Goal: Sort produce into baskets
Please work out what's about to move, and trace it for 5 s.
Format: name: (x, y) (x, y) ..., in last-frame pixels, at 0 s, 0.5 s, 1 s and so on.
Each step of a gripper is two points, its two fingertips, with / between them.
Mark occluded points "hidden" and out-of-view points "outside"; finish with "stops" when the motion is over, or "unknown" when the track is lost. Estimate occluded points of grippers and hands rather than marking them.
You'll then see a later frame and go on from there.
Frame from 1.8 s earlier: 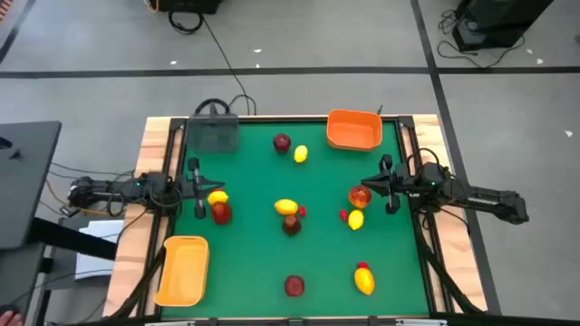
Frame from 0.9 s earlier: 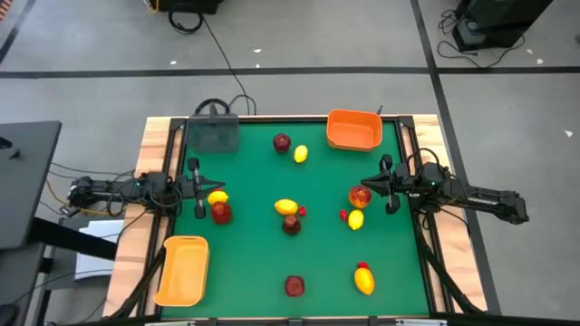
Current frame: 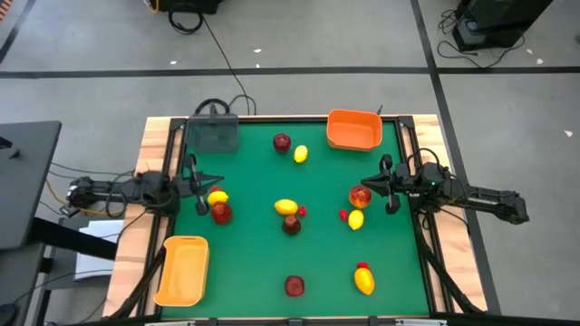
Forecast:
robot's left gripper: (224, 176)/(224, 177) (215, 158)/(215, 159) (207, 153)/(208, 154) (200, 148)/(200, 149) (200, 148)/(200, 149) (230, 157)/(232, 160) (258, 161)/(261, 166) (277, 163)/(280, 170) stops
robot's right gripper: (361, 183)/(361, 181) (361, 183)/(361, 181) (371, 162)/(371, 161) (378, 139)/(378, 139) (357, 132)/(358, 131) (344, 146)/(345, 144) (360, 162)/(361, 160) (366, 189)/(370, 185) (363, 199)/(369, 191) (360, 194)/(366, 188) (362, 192)/(364, 190)

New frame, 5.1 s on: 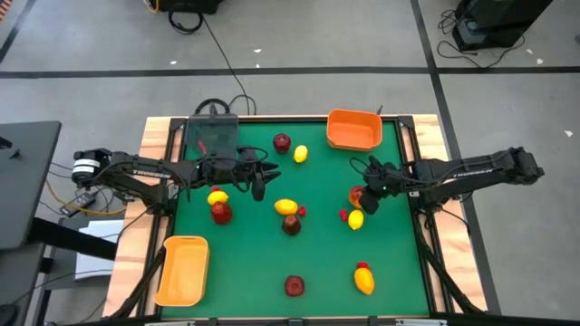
red-yellow apple: (360, 196) (354, 187) (356, 149) (365, 131) (367, 132) (367, 131) stops
robot's left gripper: (278, 166)/(281, 172) (278, 166)/(281, 172) (277, 160)/(281, 167) (277, 155)/(280, 161) (277, 155)/(280, 161) (271, 151)/(276, 155) (269, 151)/(274, 155) (259, 152)/(264, 157) (258, 153)/(264, 158) stops
robot's right gripper: (362, 193)/(362, 191) (352, 182)/(352, 182) (358, 138)/(358, 138) (363, 125)/(363, 124) (366, 120)/(367, 120) (359, 112)/(366, 111) (316, 123)/(322, 120) (289, 130)/(294, 124) (282, 143)/(288, 126) (276, 147)/(285, 132) (277, 150)/(288, 138)

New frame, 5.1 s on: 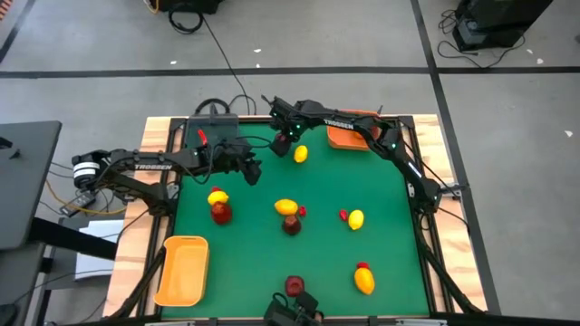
dark red apple: (282, 142) (292, 123) (307, 116) (326, 119) (337, 121) (338, 121) (338, 122) hidden (340, 122) stops
red apple: (221, 213) (221, 213) (221, 213) (221, 213) (221, 213) (221, 213) (221, 213) (221, 213) (221, 213) (229, 214) (237, 214)
robot's left gripper: (256, 155)/(262, 161) (256, 154)/(262, 161) (256, 155)/(262, 162) (255, 149)/(262, 156) (255, 147)/(262, 153) (255, 148)/(262, 154) (261, 160)/(266, 165) (227, 192)/(232, 199) (215, 200)/(224, 211) (215, 205)/(226, 219) (225, 208)/(232, 216)
robot's right gripper: (277, 151)/(288, 139) (282, 142)/(291, 132) (320, 111)/(332, 100) (332, 124)/(345, 116) (331, 128)/(344, 121) (331, 129)/(347, 121) (319, 127)/(333, 116) (307, 148)/(319, 134) (298, 171)/(307, 156) (294, 171)/(302, 156) (292, 175)/(301, 163)

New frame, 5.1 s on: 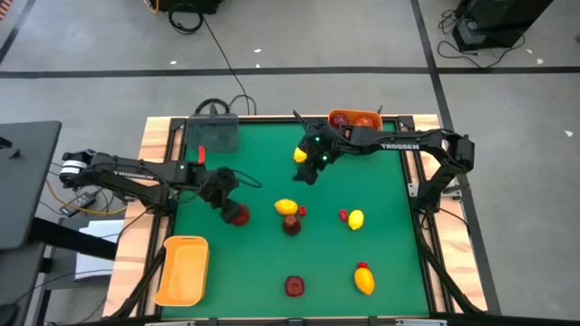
red apple: (238, 215) (266, 174) (278, 135) (279, 129) (279, 130) (281, 137) (294, 135) (323, 128) (342, 127) (348, 132) (351, 135)
robot's left gripper: (235, 206)/(241, 214) (263, 173)/(269, 175) (269, 130)/(267, 133) (273, 129)/(272, 134) (274, 131)/(271, 136) (274, 132)/(271, 138) (277, 136)/(274, 142) (277, 141)/(277, 148) (276, 145)/(278, 152) (275, 143)/(278, 150) (271, 152)/(277, 159)
robot's right gripper: (292, 182)/(300, 170) (303, 188)/(302, 172) (301, 132)/(303, 120) (289, 134)/(290, 127) (292, 135)/(292, 127) (297, 140)/(296, 126) (284, 145)/(283, 133) (298, 138)/(305, 128) (337, 129)/(352, 119) (342, 141)/(356, 131) (344, 130)/(361, 118)

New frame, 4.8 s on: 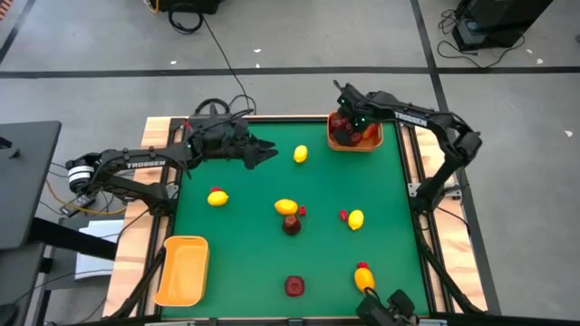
dark maroon apple: (291, 225) (291, 225) (291, 225) (291, 225) (298, 222) (305, 195) (307, 155) (300, 140) (300, 144) (316, 138) (335, 130)
yellow mango: (286, 207) (286, 207) (286, 207) (286, 207) (289, 196) (289, 187) stops
robot's left gripper: (275, 144)/(278, 151) (276, 171)/(278, 181) (277, 196)/(276, 211) (292, 212)/(288, 230) (297, 214)/(297, 229) (307, 192)/(308, 202) (306, 140)/(301, 147) (300, 133)/(293, 141) (301, 140)/(293, 148) (306, 144)/(300, 152) (303, 158)/(302, 165)
robot's right gripper: (342, 138)/(357, 126) (331, 128)/(347, 118) (311, 161)/(327, 151) (326, 180)/(344, 167) (329, 186)/(345, 171) (321, 187)/(331, 174) (320, 152)/(328, 147) (305, 150)/(312, 144) (297, 146)/(302, 140) (310, 142)/(319, 139) (343, 125)/(357, 123)

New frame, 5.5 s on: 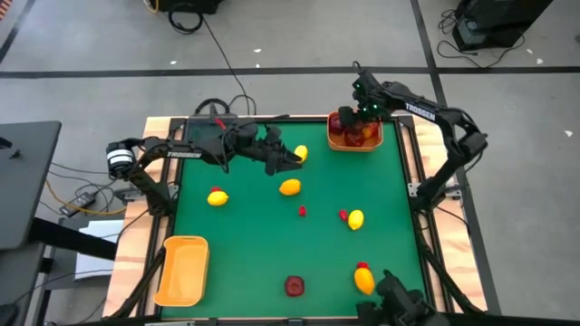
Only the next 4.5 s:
robot's left gripper: (301, 159)/(301, 166) (302, 159)/(301, 167) (302, 159)/(301, 167) (302, 159)/(301, 166) (302, 160)/(301, 165) (302, 160)/(301, 165) (299, 172)/(297, 178) (299, 198)/(297, 204) (295, 235)/(291, 247) (305, 253)/(301, 275)
robot's right gripper: (347, 124)/(360, 123) (346, 120)/(363, 120) (356, 115)/(373, 115) (355, 117)/(356, 116) (356, 121)/(357, 120) (355, 119)/(356, 119) (350, 113)/(354, 112) (345, 145)/(347, 143) (341, 168)/(343, 163) (338, 190)/(340, 182)

